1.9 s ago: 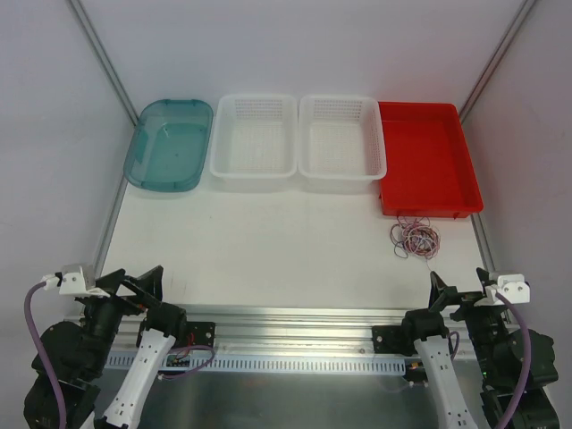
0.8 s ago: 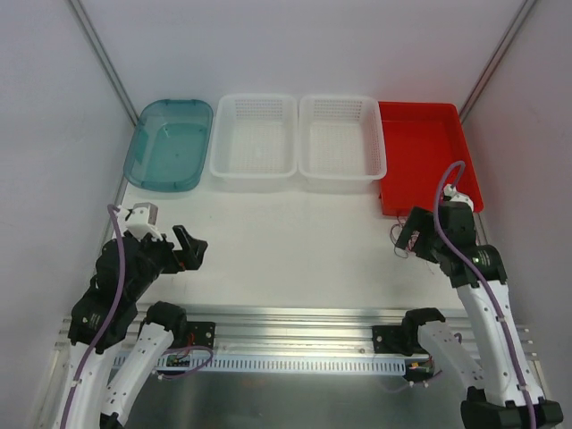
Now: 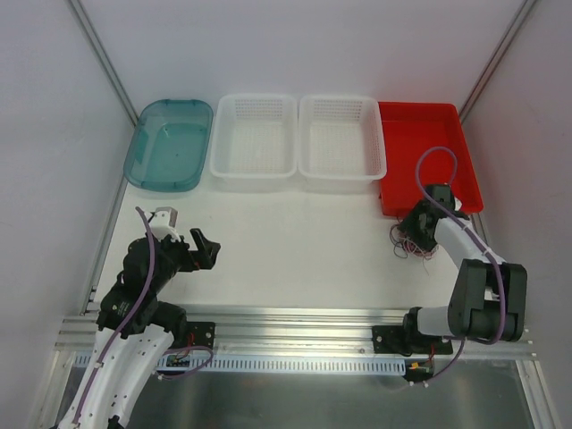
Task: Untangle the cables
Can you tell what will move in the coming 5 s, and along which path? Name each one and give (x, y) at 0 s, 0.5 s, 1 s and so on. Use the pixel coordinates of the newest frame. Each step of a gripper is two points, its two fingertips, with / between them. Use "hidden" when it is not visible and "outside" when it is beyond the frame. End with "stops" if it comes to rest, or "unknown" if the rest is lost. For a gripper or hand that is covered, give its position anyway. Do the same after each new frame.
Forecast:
tangle of pink and dark cables: (416, 240) (363, 243) (299, 250) (296, 249) (296, 249) (296, 249) (297, 247) (297, 244) (289, 241) (261, 238) (239, 234)
white cable: (416, 240) (363, 244) (299, 250) (297, 249) (297, 249) (297, 249) (298, 245) (304, 237) (315, 225) (326, 213) (339, 207)
white cable: (416, 240) (364, 245) (299, 251) (297, 250) (297, 250) (297, 250) (297, 248) (297, 246) (289, 242) (261, 239) (239, 236)
dark purple cable: (414, 240) (361, 244) (297, 252) (294, 251) (294, 251) (294, 251) (296, 248) (296, 245) (288, 242) (261, 239) (240, 234)
robot's left gripper: (189, 244)/(218, 243) (194, 244)/(223, 245) (203, 246)/(231, 248) (219, 247)/(243, 243) (249, 246)/(274, 245) (269, 242)/(294, 243) (278, 251)/(298, 250) (285, 251)/(287, 251) (278, 243)/(281, 243) (240, 238)/(245, 237) (215, 240)/(221, 238)
robot's right gripper: (402, 232)/(417, 243) (354, 243)/(354, 243) (290, 264)/(303, 257) (308, 229)/(322, 225) (293, 221)/(303, 220) (297, 223)/(298, 223) (300, 224)/(300, 224) (322, 204)/(322, 204) (384, 180)/(384, 180) (417, 176)/(417, 176) (442, 170)/(442, 170)

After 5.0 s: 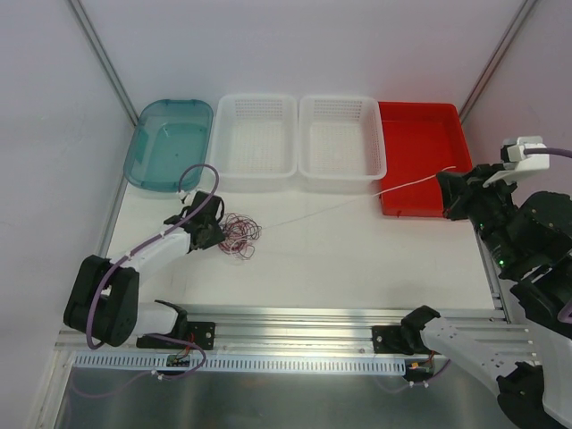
white cable: (340, 206) (317, 241) (317, 240) (315, 237) (312, 236) (323, 230) (346, 223) (373, 199) (406, 167) (431, 150) hidden
robot's left gripper: (214, 240)/(219, 238) (215, 235)/(222, 233) (213, 238)/(232, 232) (217, 244)/(241, 238) (218, 239)/(242, 232) (233, 233)/(256, 228) (226, 239)/(245, 236) (221, 239)/(244, 234) (213, 217)/(243, 216) (190, 224)/(223, 228) (189, 223)/(222, 227)
robot's right gripper: (441, 171)/(441, 171) (385, 231)/(407, 230) (312, 248)/(332, 231) (276, 234)/(290, 214) (281, 234)/(281, 234) (285, 240)/(285, 240) (322, 231)/(322, 231) (389, 191)/(389, 191) (411, 151)/(411, 151) (443, 112)/(443, 112) (411, 147)/(438, 150)

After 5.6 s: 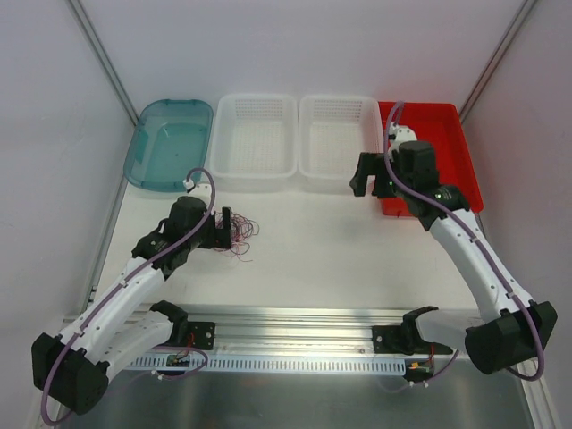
tangle of pink and dark cables: (232, 233) (232, 233) (232, 233) (232, 233) (242, 238) (251, 242) (257, 245) stops
white cable: (232, 235) (232, 235) (232, 235) (232, 235) (245, 240) (259, 245) (267, 248) (268, 248) (271, 249) (275, 250) (285, 248)
dark purple cable: (234, 233) (234, 233) (234, 233) (234, 233) (242, 237) (250, 241) stops
robot's left gripper: (201, 230)/(232, 233) (217, 251)/(242, 250) (226, 252)/(244, 251) (230, 250)/(241, 250) (250, 250)/(251, 250) (279, 218)/(280, 219) (285, 224)/(286, 224) (283, 227)/(284, 226) (270, 231)/(279, 227) (256, 232)/(280, 233) (253, 236)/(274, 236)
robot's right gripper: (353, 182)/(383, 181) (328, 232)/(354, 226) (323, 232)/(348, 225) (321, 234)/(345, 227) (320, 235)/(343, 227) (306, 244)/(325, 232) (282, 243)/(298, 226) (274, 240)/(286, 226) (288, 238)/(288, 238) (308, 232)/(308, 232) (322, 227)/(322, 227)

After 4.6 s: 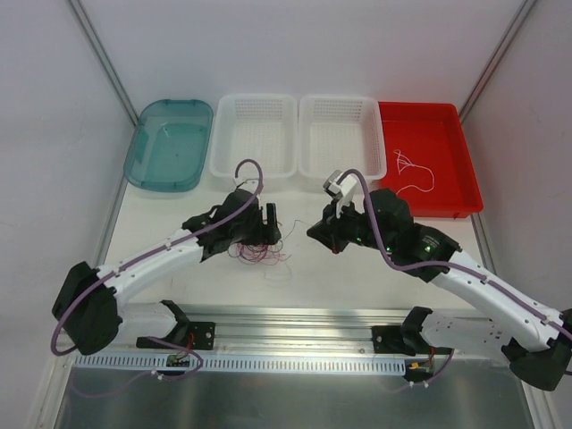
tangle of pink and dark cables: (257, 247) (248, 247) (223, 249) (216, 249) stops
white cable: (275, 250) (295, 243) (343, 219) (357, 224) (324, 244) (321, 246) (322, 246) (323, 245) (341, 243) (364, 237) (382, 220)
dark purple cable: (256, 245) (247, 245) (223, 247) (215, 248) stops
robot's left gripper: (257, 234)/(280, 235) (249, 237)/(269, 238) (213, 239)/(233, 236) (205, 239)/(226, 236) (207, 240)/(229, 237) (210, 246)/(232, 243) (210, 250)/(233, 247) (211, 251)/(233, 247) (210, 252)/(232, 249) (210, 254)/(232, 251) (212, 251)/(236, 247)
robot's right gripper: (308, 231)/(308, 231) (331, 219)/(331, 219) (422, 184)/(422, 184) (432, 190)/(432, 190) (369, 235)/(376, 234) (318, 243)/(338, 233) (291, 251)/(303, 243) (290, 255)/(297, 250) (303, 250)/(303, 250) (350, 200)/(350, 200) (375, 186)/(375, 186)

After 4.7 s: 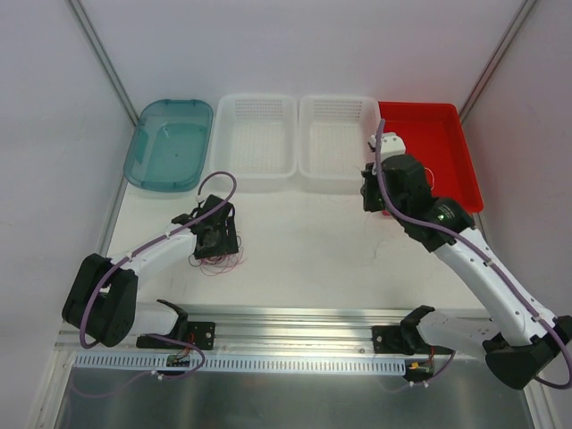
tangle of pink and dark cables: (217, 255) (217, 253) (217, 251) (217, 250) (217, 250) (217, 250) (222, 251) (255, 248) (267, 246) stops
white cable: (377, 228) (385, 215) (413, 147) (427, 152) (422, 162) (422, 168) stops
dark purple cable: (215, 250) (215, 249) (215, 248) (215, 247) (215, 247) (215, 247) (221, 248) (253, 248) (263, 248) stops
robot's left gripper: (211, 254)/(233, 251) (212, 238)/(241, 233) (195, 217)/(228, 218) (185, 226)/(219, 228) (186, 227)/(220, 229) (190, 230)/(223, 233) (201, 240)/(233, 236) (266, 239)/(296, 240) (253, 238)/(283, 236) (264, 239)/(280, 239) (269, 243)/(275, 243)
robot's right gripper: (364, 189)/(364, 189) (381, 183)/(381, 183) (434, 106)/(434, 106) (444, 83)/(444, 83) (427, 129)/(451, 134) (398, 157)/(429, 166) (353, 223)/(380, 222) (353, 236)/(379, 235) (346, 238)/(372, 236) (330, 242)/(356, 238) (318, 244)/(343, 239)

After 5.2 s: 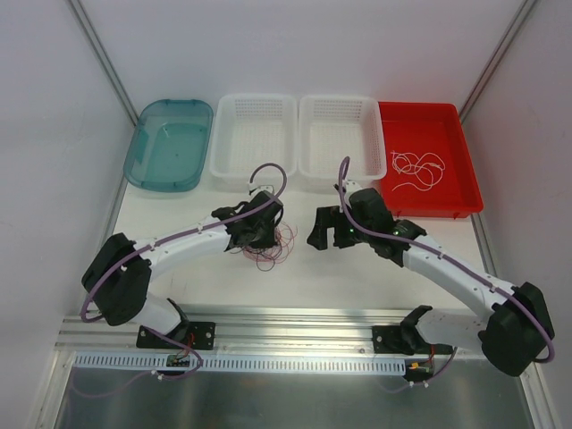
tangle of pink and dark cables: (269, 245) (267, 242) (272, 249) (317, 240) (339, 242) (352, 245) (362, 243) (383, 222) (371, 223) (348, 260) (351, 263)
dark purple cable: (264, 248) (264, 243) (262, 243) (261, 215) (235, 209) (230, 219) (246, 236) (245, 231) (241, 237) (252, 245) (254, 246)
robot's left gripper: (272, 242)/(272, 242) (271, 234)/(272, 234) (264, 222)/(265, 222) (200, 178)/(201, 178) (151, 160)/(152, 160) (111, 149)/(112, 148) (139, 188)/(141, 187) (117, 212)/(118, 212) (120, 212)/(121, 212) (160, 221)/(178, 211) (201, 233)/(225, 226)
robot's right gripper: (308, 240)/(333, 235) (273, 231)/(297, 227) (276, 247)/(278, 247) (334, 238)/(334, 238) (361, 244)/(361, 244) (375, 247)/(375, 247) (380, 239)/(380, 239) (416, 212)/(416, 212) (393, 214)/(393, 214) (355, 241)/(378, 240) (319, 251)/(337, 239)

